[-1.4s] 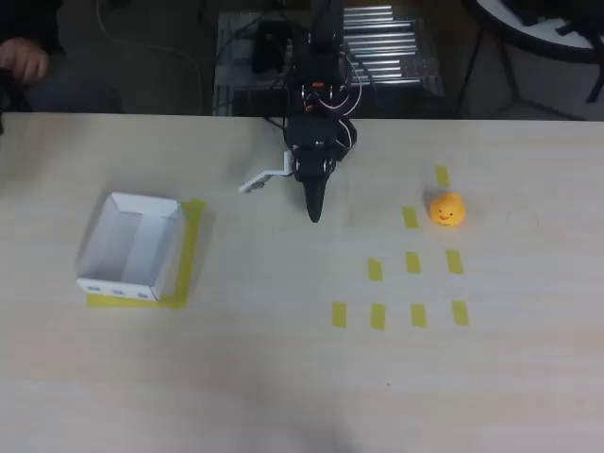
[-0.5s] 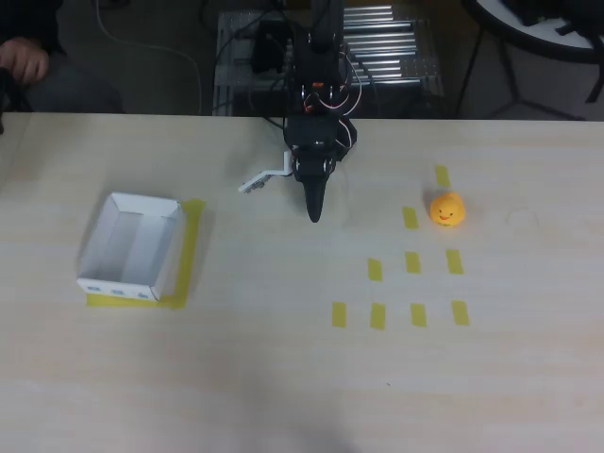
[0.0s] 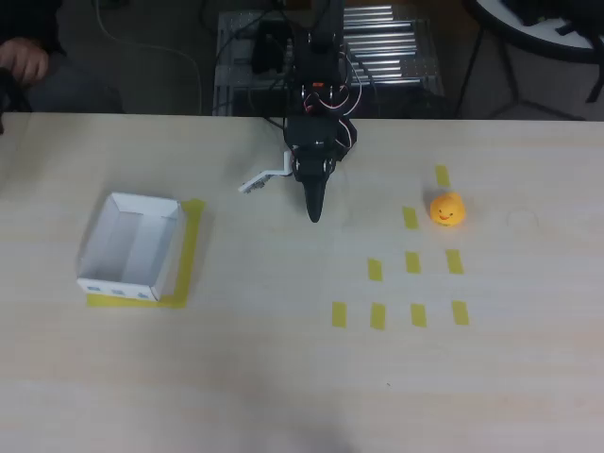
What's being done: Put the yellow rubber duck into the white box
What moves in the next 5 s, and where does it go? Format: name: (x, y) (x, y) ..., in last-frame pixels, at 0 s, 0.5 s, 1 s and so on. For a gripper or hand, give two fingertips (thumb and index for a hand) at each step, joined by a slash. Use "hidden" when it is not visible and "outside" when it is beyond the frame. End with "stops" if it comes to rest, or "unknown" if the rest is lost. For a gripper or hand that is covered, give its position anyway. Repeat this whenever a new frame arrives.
human hand: (42, 76)/(28, 82) outside outside outside outside outside outside outside outside (0, 162)/(16, 155) (0, 172)/(24, 163)
gripper: (316, 223)/(316, 223) (316, 223)/(316, 223) (316, 223)/(316, 223) (316, 223)/(316, 223) (314, 213)/(314, 213) (326, 195)/(326, 195) (332, 196)/(337, 203) (341, 178)/(396, 203) (364, 187)/(433, 205) (382, 180)/(449, 191) (387, 185)/(452, 196)

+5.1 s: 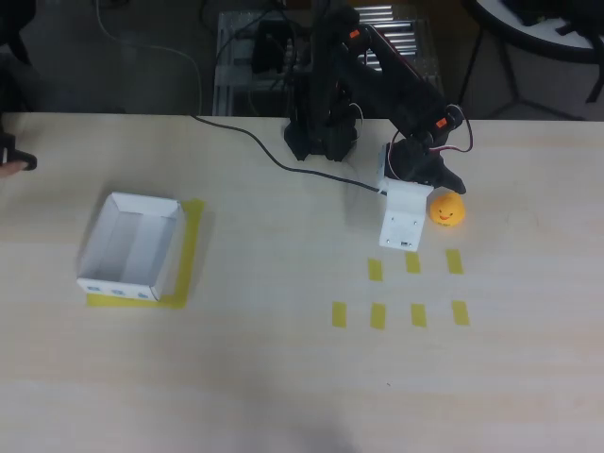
yellow rubber duck: (447, 210) (447, 210) (447, 210) (447, 210) (447, 210) (447, 210) hidden hidden hidden (229, 154) (190, 174)
human hand: (0, 175)/(25, 165) (2, 181)/(36, 169) (3, 187)/(46, 172) (6, 192)/(55, 175) (13, 195)/(59, 179) (15, 199)/(54, 183) (14, 201)/(38, 187) (0, 200)/(17, 182) outside outside outside
gripper: (387, 186)/(452, 198) (388, 189)/(451, 203) (408, 192)/(475, 208) (411, 194)/(477, 211) (414, 198)/(479, 215) (415, 202)/(473, 218) (416, 207)/(440, 214) (432, 217)/(448, 223) (432, 199)/(443, 201) (276, 163)/(274, 158) (170, 174)/(164, 170)

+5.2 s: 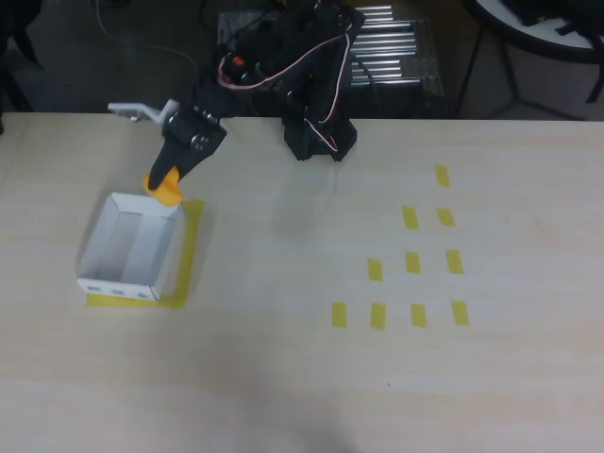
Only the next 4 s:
yellow rubber duck: (163, 187) (150, 198) (137, 210) (128, 224) (126, 242) stops
gripper: (161, 190)/(154, 189) (144, 213)/(135, 215) (139, 219)/(131, 222) (125, 218)/(102, 223) (126, 227)/(109, 231) (228, 206)/(228, 206) (314, 216)/(314, 216) (316, 222)/(316, 222) (316, 222)/(316, 222)

